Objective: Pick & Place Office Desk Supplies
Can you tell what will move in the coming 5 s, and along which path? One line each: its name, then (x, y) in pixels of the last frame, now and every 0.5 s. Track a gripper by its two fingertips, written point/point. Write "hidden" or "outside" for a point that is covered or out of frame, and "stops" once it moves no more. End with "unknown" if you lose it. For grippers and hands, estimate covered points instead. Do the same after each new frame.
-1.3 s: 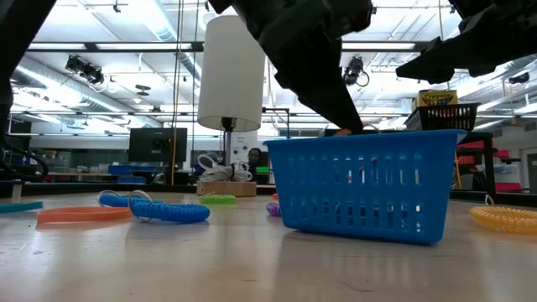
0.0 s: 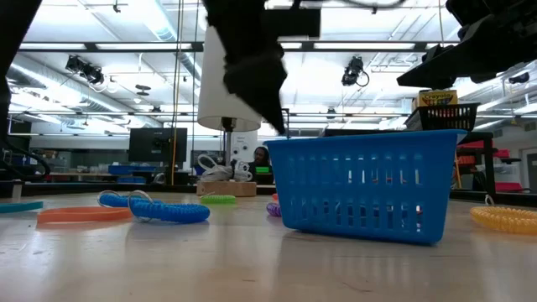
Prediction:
blue coil keychain bracelet: (130, 201) (130, 201) (130, 201) (130, 201) (130, 201) (130, 201) (127, 201) (124, 191) (105, 158) (13, 104) hidden
robot's left gripper: (279, 121)/(281, 132) outside outside (196, 89)/(194, 79) (167, 146)/(162, 136) (149, 189)/(142, 188) (135, 210)/(126, 210) (139, 210)/(139, 210) (143, 159)/(142, 159) outside outside
robot's right gripper: (416, 73)/(397, 82) (416, 72)/(398, 81) (418, 73)/(399, 83) (418, 73)/(398, 82) (419, 76)/(400, 86) (419, 79)/(400, 88) (420, 80)/(401, 89) (420, 80)/(401, 89) (420, 80)/(401, 89) (420, 80)/(401, 89) (422, 86)/(403, 96)

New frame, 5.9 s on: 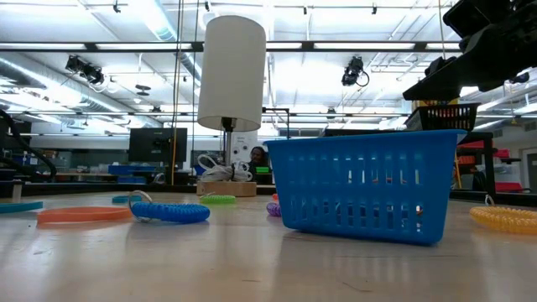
blue coil keychain bracelet: (169, 211) (169, 211) (169, 211) (169, 211) (169, 211) (168, 211) (164, 212) (148, 164) (33, 106) hidden hidden
robot's left gripper: outside outside outside (67, 140)/(55, 138) (166, 125)/(159, 117) (163, 205)/(131, 202) (161, 231)/(139, 239) (145, 184)/(142, 184) (2, 87)/outside outside outside

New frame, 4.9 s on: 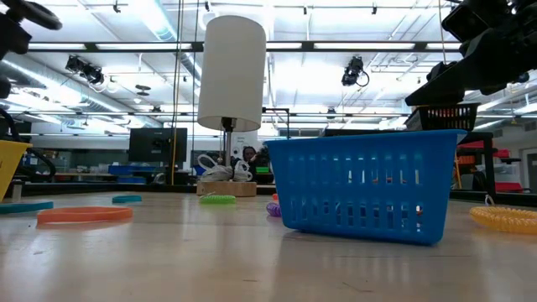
green coil keychain bracelet: (218, 199) (218, 199) (218, 199) (218, 199) (218, 199) (217, 199) (209, 190) (135, 146) (68, 109) hidden hidden
robot's left gripper: outside outside (184, 54)/(167, 45) (233, 144)/(232, 143) (218, 186)/(218, 187) (211, 207)/(211, 213) (207, 196)/(207, 196) (185, 113)/(184, 113) (45, 94)/(43, 93) outside outside
robot's right gripper: (423, 91)/(406, 102) (423, 91)/(406, 102) (424, 91)/(406, 102) (425, 95)/(407, 105) (425, 95)/(407, 105) (425, 96)/(407, 106) (428, 101)/(410, 111) (428, 102)/(410, 112) (427, 100)/(409, 110) stops

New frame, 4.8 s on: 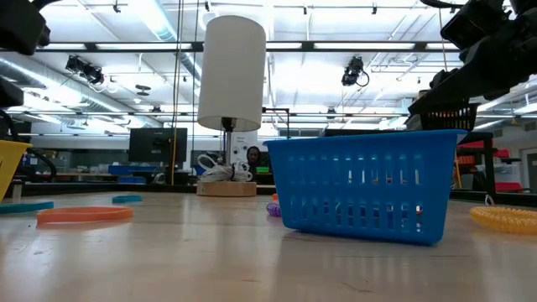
blue coil keychain bracelet: hidden hidden hidden hidden hidden hidden hidden hidden hidden (221, 53) (205, 10)
yellow plastic basket: (9, 167) (14, 174) (19, 175) stops
robot's left gripper: outside outside (157, 38)/(143, 26) (238, 41)/(236, 25) (237, 89)/(238, 86) (235, 88)/(238, 88) (237, 86)/(238, 83) (238, 84)/(238, 81) (238, 83)/(239, 79) (236, 81)/(235, 76) (188, 64)/(181, 58)
robot's right gripper: (424, 100)/(409, 111) (414, 108)/(400, 115) (365, 126)/(359, 129) (329, 142)/(322, 143) (341, 169)/(331, 171) (342, 206)/(331, 202) (338, 206)/(333, 204) (331, 203)/(331, 203) (275, 142)/(275, 142) (228, 30)/(228, 30) outside

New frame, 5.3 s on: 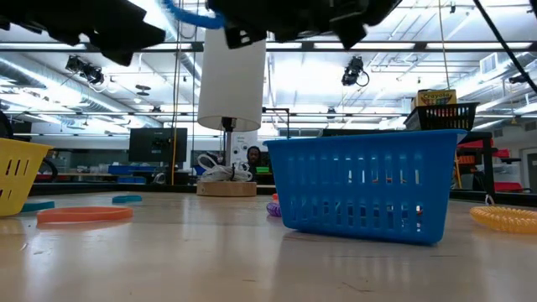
blue coil keychain bracelet: (193, 7) (178, 13) (172, 24) (164, 22) (49, 24) hidden hidden hidden hidden hidden hidden
yellow plastic basket: (19, 175) (19, 175) (19, 175) (19, 175) (19, 175) (19, 175) (19, 175) (19, 175) (19, 175) (26, 175) (41, 175)
teal silicone wristband: (27, 206) (27, 206) (27, 206) (27, 206) (27, 206) (27, 206) (27, 206) (27, 206) (27, 206) (36, 206) (59, 203)
robot's left gripper: (170, 41)/(150, 22) (180, 44)/(150, 21) (183, 39)/(158, 16) (165, 27)/(162, 25) (66, 25)/(60, 21) outside outside outside outside outside (43, 186)/(43, 186)
robot's right gripper: outside (200, 11)/(200, 12) (194, 21)/(194, 21) (194, 20)/(194, 20) (205, 32)/(190, 44) (232, 91)/(216, 101) (234, 93)/(217, 102) (238, 102)/(222, 109) (244, 111)/(228, 116) stops

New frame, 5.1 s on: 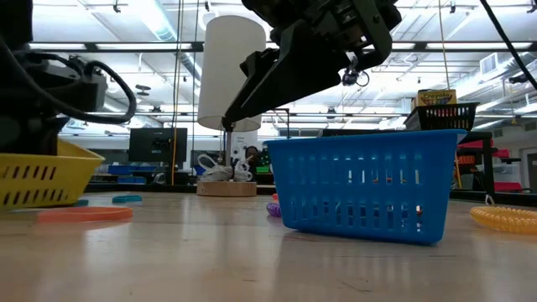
robot's left gripper: (49, 182)/(49, 182) (65, 165)/(64, 166) (80, 106)/(64, 104) outside outside outside outside outside outside outside outside
robot's right gripper: (246, 111)/(230, 117) (248, 112)/(231, 117) (249, 111)/(232, 117) (265, 126)/(247, 132) (279, 136)/(259, 142) (278, 135)/(258, 141) (278, 135)/(258, 141) (278, 135)/(258, 141) (277, 134)/(259, 141) (274, 136)/(257, 141) (268, 131)/(251, 137)

